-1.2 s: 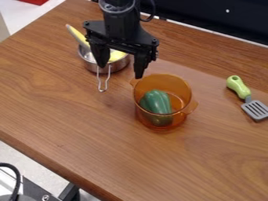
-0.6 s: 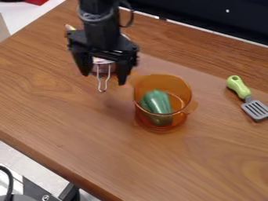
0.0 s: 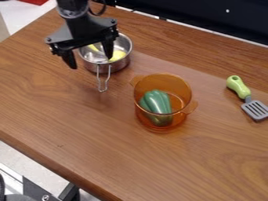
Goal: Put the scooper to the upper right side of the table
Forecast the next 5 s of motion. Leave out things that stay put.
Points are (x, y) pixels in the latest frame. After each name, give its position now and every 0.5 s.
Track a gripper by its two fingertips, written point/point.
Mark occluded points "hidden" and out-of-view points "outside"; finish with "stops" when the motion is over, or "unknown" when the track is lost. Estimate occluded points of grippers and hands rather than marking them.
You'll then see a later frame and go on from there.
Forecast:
yellow and gray scooper: (95, 47) (95, 47) (95, 47) (97, 46) (99, 45) (103, 43) (113, 35) (124, 27) (149, 26) (176, 29) (194, 41)
small steel pan: (105, 53) (105, 53) (105, 53) (107, 53) (110, 52) (113, 51) stops
black robot gripper: (74, 68)/(109, 59) (77, 57)/(106, 43) (76, 50)/(100, 35) (76, 48)/(97, 36) (79, 46)/(94, 37) (83, 43)/(93, 37) (92, 36)/(102, 29) (100, 28)/(111, 22) (123, 27)/(133, 20) (149, 30)/(159, 22) (169, 42)/(179, 34)

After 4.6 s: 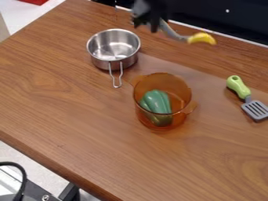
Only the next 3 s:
yellow and gray scooper: (181, 32) (197, 43) (213, 50) (188, 59) (182, 61) stops
black robot gripper: (154, 32)/(164, 24) (172, 44)/(182, 37) (189, 53)/(198, 45) (171, 58)/(190, 45) (162, 48)/(184, 34) (153, 44)/(180, 31) (119, 52)/(155, 43)

